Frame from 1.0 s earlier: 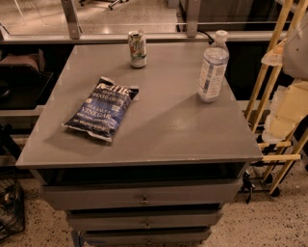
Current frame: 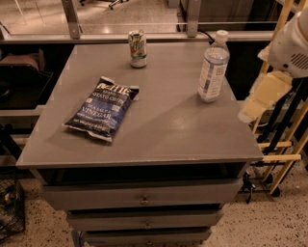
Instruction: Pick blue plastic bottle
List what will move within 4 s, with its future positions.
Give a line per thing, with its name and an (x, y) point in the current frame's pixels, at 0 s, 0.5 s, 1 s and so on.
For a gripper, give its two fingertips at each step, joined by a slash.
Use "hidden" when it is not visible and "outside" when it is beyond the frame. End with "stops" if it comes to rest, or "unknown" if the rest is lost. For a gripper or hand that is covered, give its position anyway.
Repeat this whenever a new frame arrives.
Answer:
clear plastic bottle with blue label: (213, 69) (213, 69) (213, 69) (213, 69) (213, 69) (213, 69) (211, 69) (210, 67) (208, 60)
robot gripper: (244, 119)/(246, 107) (229, 106)/(235, 97) (219, 93)/(225, 86) (212, 87)/(219, 81) (205, 82)/(213, 76) (200, 77)/(208, 71) (197, 74)/(205, 68) (196, 69)/(204, 64) (197, 63)/(204, 57)

